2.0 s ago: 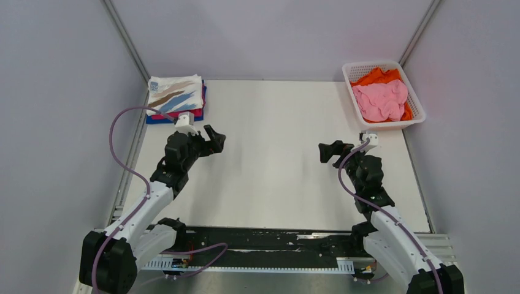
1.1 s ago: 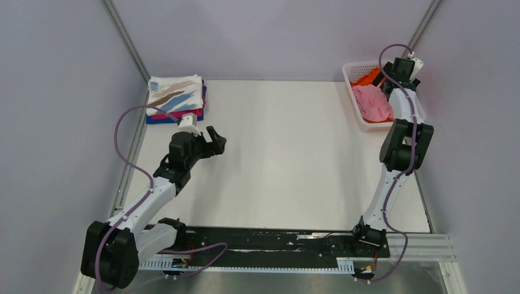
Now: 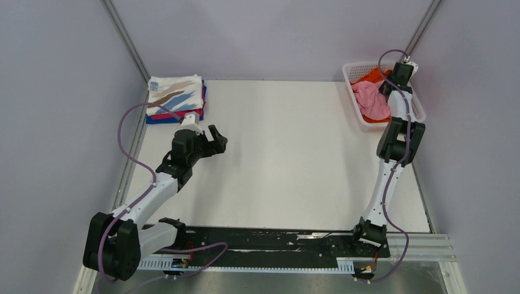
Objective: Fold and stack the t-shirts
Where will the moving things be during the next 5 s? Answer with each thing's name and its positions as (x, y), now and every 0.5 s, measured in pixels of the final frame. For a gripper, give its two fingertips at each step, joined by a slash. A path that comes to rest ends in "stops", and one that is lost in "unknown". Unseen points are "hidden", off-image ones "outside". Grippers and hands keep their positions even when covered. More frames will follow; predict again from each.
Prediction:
pink t-shirt: (379, 100) (392, 72) (375, 56) (288, 81) (278, 122) (271, 142) (267, 143) (266, 144) (265, 144) (263, 145) (256, 136)
robot's left gripper: (206, 143)/(226, 139) (206, 142)/(226, 139) (204, 140)/(223, 136) (197, 140)/(217, 135) (198, 144)/(218, 139) (206, 148)/(225, 143) (217, 153)/(232, 148) (219, 148)/(231, 144) (233, 142)/(233, 142) (223, 147)/(223, 147) (210, 133)/(210, 133)
robot's right gripper: (388, 91)/(389, 91) (410, 48)/(411, 49) (400, 14)/(401, 14) (293, 51)/(294, 51) (273, 98)/(274, 98) (256, 118)/(278, 116) (303, 126)/(325, 131) (309, 132)/(330, 140) (306, 134)/(326, 141) (296, 136)/(305, 139) (304, 126)/(304, 126)

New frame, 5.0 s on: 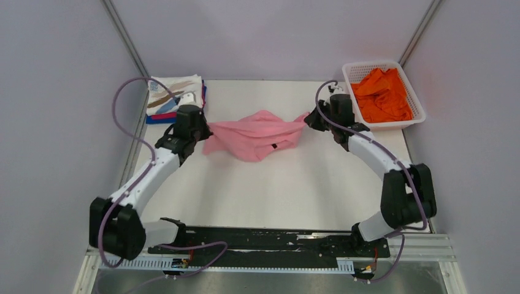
pink t-shirt: (256, 135) (252, 120) (248, 114) (259, 90) (261, 115) (258, 136) (258, 136) (261, 137) (286, 148) stops
robot's left gripper: (207, 127)/(207, 127) (180, 95)/(180, 95) (181, 53)/(181, 53) (180, 39)/(180, 39) (202, 132)/(202, 132) (203, 144)/(224, 139) (222, 132)/(241, 127) (240, 156)/(258, 153) (285, 166)/(303, 167) (223, 156)/(244, 153) (198, 173)/(214, 164)
robot's right gripper: (306, 119)/(307, 119) (337, 84)/(338, 84) (340, 45)/(341, 45) (345, 30)/(345, 30) (335, 110)/(336, 110) (330, 119)/(352, 123) (294, 146)/(316, 148) (298, 137)/(318, 144) (301, 100)/(319, 105) (324, 98)/(345, 107) (334, 136)/(354, 148)

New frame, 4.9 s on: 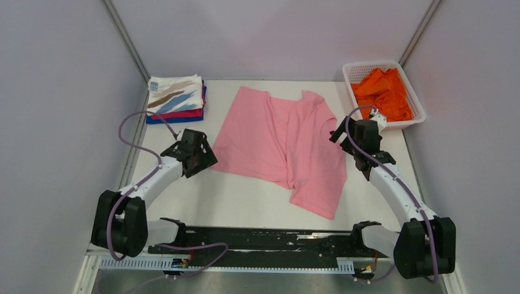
pink t-shirt: (286, 149) (286, 149) (286, 148) (284, 148) (284, 148) (284, 148) (279, 142) (275, 116) (272, 110) (287, 154) (266, 164)
robot's left gripper: (197, 171)/(214, 162) (205, 167)/(214, 162) (211, 163)/(211, 163) (208, 165)/(208, 165) (207, 164)/(207, 164) (207, 164)/(207, 164) (207, 161)/(207, 161) (190, 96)/(190, 96) (144, 59)/(144, 59) (118, 73)/(118, 73) (179, 93)/(179, 93)
robot's right gripper: (334, 134)/(354, 146) (334, 136)/(354, 148) (336, 136)/(356, 148) (331, 155)/(351, 170) (322, 203)/(339, 214) (321, 212)/(329, 218) (327, 188)/(328, 188) (366, 111)/(366, 112) (420, 77)/(421, 77) (454, 80)/(455, 81) (368, 86)/(368, 86)

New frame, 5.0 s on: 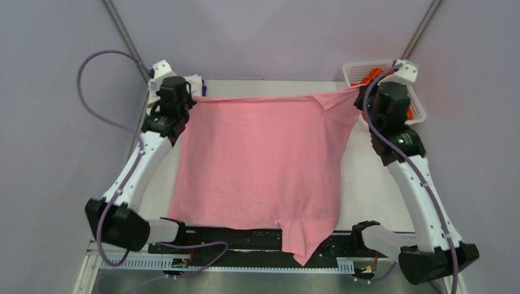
robot's left gripper: (182, 95)/(182, 95) (195, 111)/(195, 111) (195, 109)/(195, 109) (195, 101)/(200, 99) (197, 105)/(214, 97) (211, 108)/(229, 101) (213, 132)/(231, 125) (212, 132)/(231, 125) (212, 132)/(231, 125) (212, 136)/(230, 128) (211, 141)/(230, 134)
robot's right gripper: (364, 88)/(365, 88) (325, 104)/(326, 104) (326, 105)/(327, 106) (323, 92)/(326, 94) (309, 98)/(326, 107) (294, 104)/(311, 112) (290, 107)/(306, 116) (279, 94)/(293, 102) (270, 82)/(285, 86) (293, 105)/(313, 111) (301, 115)/(320, 122)

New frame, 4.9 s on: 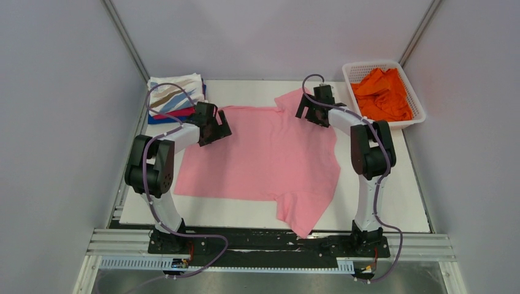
pink t-shirt: (265, 158) (269, 152) (276, 145) stops
robot's left gripper: (211, 141)/(230, 134) (216, 136)/(234, 128) (222, 133)/(240, 126) (199, 144)/(219, 135) (182, 186)/(196, 173) (189, 180)/(195, 174) (191, 177)/(194, 174) (192, 185)/(195, 182) (193, 182)/(193, 182) (188, 175)/(188, 175) (188, 175)/(188, 175)
robot's right gripper: (300, 116)/(319, 123) (310, 106)/(328, 114) (314, 100)/(332, 109) (317, 91)/(338, 100) (320, 121)/(339, 132) (321, 124)/(340, 135) (321, 125)/(341, 136) (323, 126)/(343, 138) (323, 134)/(343, 146) (309, 181)/(331, 188) (306, 208)/(321, 211)

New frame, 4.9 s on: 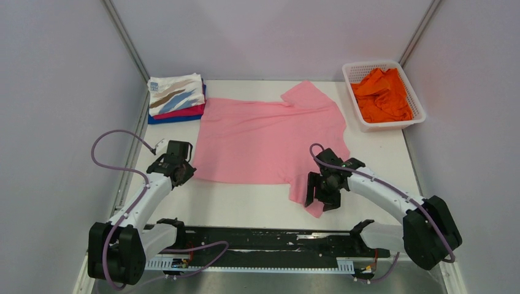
pink t-shirt: (276, 145) (276, 145) (273, 150) (273, 153) (273, 145) (272, 140) (271, 135) stops
robot's left gripper: (188, 175)/(188, 175) (188, 176)/(188, 176) (184, 186)/(184, 186) (188, 188)/(188, 188) (192, 162)/(192, 162) (186, 150)/(186, 150) (188, 142)/(188, 142) (186, 138)/(201, 125) (201, 144)/(218, 132) (208, 156)/(225, 145) (207, 156)/(224, 145)
robot's right gripper: (306, 206)/(322, 209) (314, 213)/(318, 214) (323, 224)/(324, 224) (317, 218)/(317, 218) (312, 181)/(313, 182) (321, 153)/(322, 153) (325, 139)/(325, 139) (321, 125)/(331, 129) (305, 140)/(323, 149) (293, 139)/(310, 148) (294, 139)/(311, 147)

